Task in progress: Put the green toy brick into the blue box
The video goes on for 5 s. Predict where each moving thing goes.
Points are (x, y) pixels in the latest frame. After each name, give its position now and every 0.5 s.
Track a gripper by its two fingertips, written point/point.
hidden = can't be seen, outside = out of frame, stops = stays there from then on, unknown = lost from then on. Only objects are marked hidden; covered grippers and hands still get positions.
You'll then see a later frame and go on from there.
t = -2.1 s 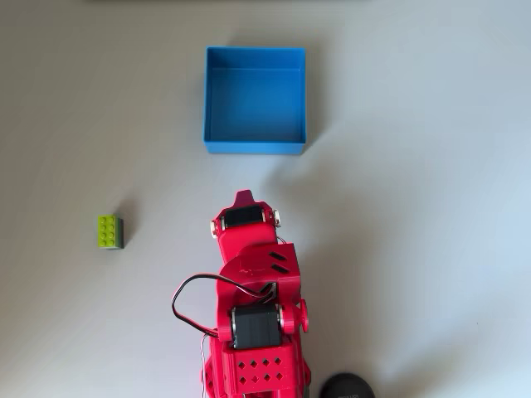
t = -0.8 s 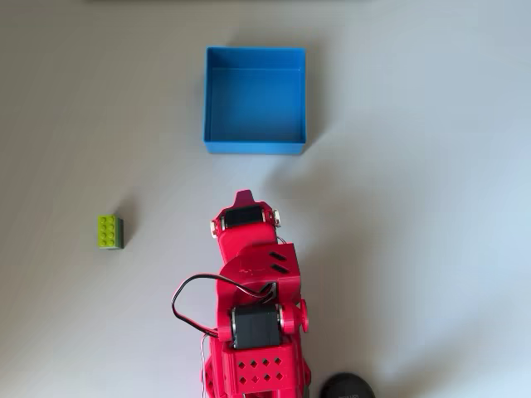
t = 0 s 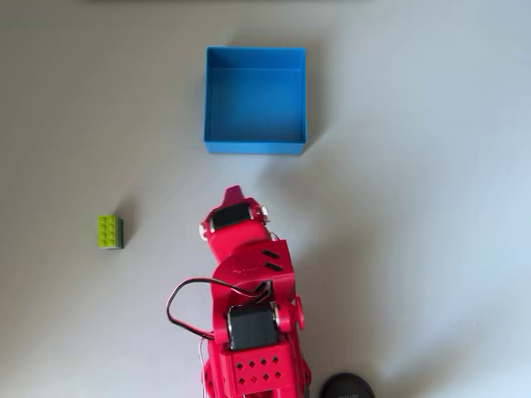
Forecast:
red robot gripper: (232, 187)/(234, 192) (199, 181)/(202, 186) (164, 177)/(167, 182) (136, 188)/(137, 201) (110, 202)/(108, 225) (96, 215)/(90, 247) (120, 220)/(108, 259) (111, 215)/(100, 254) (109, 210)/(100, 249) (115, 214)/(107, 249) (109, 221)/(104, 245)

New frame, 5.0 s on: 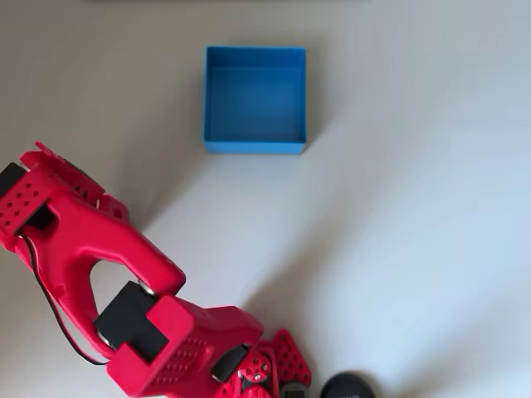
red robot gripper: (109, 221)/(104, 245) (90, 199)/(84, 224) (91, 158)/(89, 183) (145, 109)/(154, 132) (225, 94)/(237, 115) (233, 96)/(245, 116) (240, 98)/(253, 117) (232, 89)/(252, 116) (227, 83)/(246, 109) (227, 82)/(233, 106) (238, 158)/(239, 163)

